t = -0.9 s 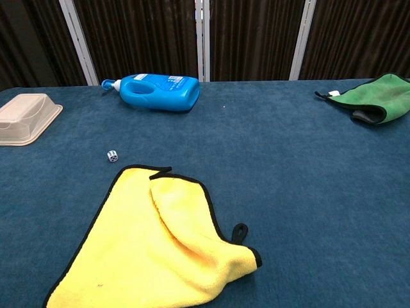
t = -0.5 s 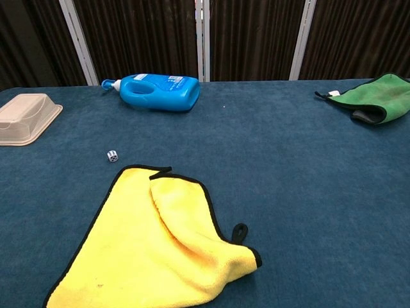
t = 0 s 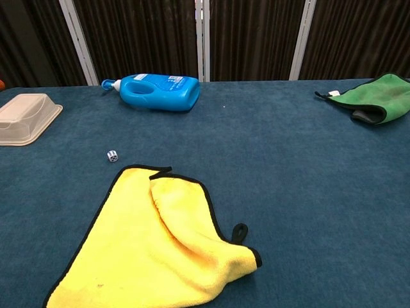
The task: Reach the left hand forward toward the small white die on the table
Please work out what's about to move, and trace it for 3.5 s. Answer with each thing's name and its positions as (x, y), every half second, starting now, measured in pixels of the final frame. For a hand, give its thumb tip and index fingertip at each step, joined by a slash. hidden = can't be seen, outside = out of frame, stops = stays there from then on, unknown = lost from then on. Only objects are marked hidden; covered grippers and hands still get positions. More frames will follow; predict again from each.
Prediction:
small white die: (113, 156) (113, 156) (113, 156) (113, 156) (109, 158) (124, 132) (145, 128) (167, 124)
left robot hand: (0, 132)/(4, 88) (30, 153)/(69, 122) (84, 155)/(108, 138) (104, 160)/(122, 148) (104, 161)/(112, 154) (120, 136)/(127, 128) (137, 111)/(156, 85) (108, 107)/(136, 56)

